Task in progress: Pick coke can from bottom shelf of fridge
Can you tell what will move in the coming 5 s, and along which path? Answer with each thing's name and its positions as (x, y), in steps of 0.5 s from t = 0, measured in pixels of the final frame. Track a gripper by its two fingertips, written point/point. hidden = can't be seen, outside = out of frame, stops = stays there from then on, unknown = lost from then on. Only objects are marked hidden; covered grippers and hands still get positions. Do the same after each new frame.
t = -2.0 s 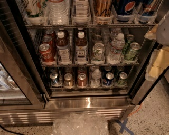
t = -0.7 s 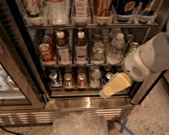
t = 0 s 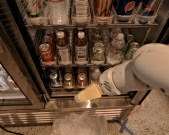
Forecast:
gripper with yellow fingers: (76, 99)/(98, 87) (77, 98)/(98, 86) (70, 103)/(93, 93) (60, 111)/(86, 102) (51, 118)/(77, 109) (65, 109)/(90, 105) (73, 98)/(97, 100) (73, 97)/(96, 99) (71, 93)/(94, 97) (69, 90)/(92, 95) (69, 88)/(92, 93)

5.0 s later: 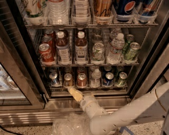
gripper with yellow fingers: (69, 88)/(92, 93) (65, 88)/(90, 92) (64, 87)/(89, 91) (65, 88)/(92, 91) (66, 90)/(93, 93) (67, 91)/(93, 93) (67, 90)/(93, 92) (70, 88)/(93, 90) (72, 86)/(93, 88) (72, 84)/(92, 85) (73, 82)/(92, 83)

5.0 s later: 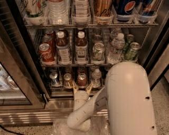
gripper with yellow fingers: (73, 82)/(92, 83) (74, 81)/(91, 81) (75, 79)/(91, 80) (76, 78)/(91, 79) (76, 77)/(90, 78) (76, 77)/(90, 78) (77, 77)/(89, 78) (77, 76)/(89, 77) (75, 75)/(88, 76) (74, 76)/(87, 76) (76, 79)/(91, 79)

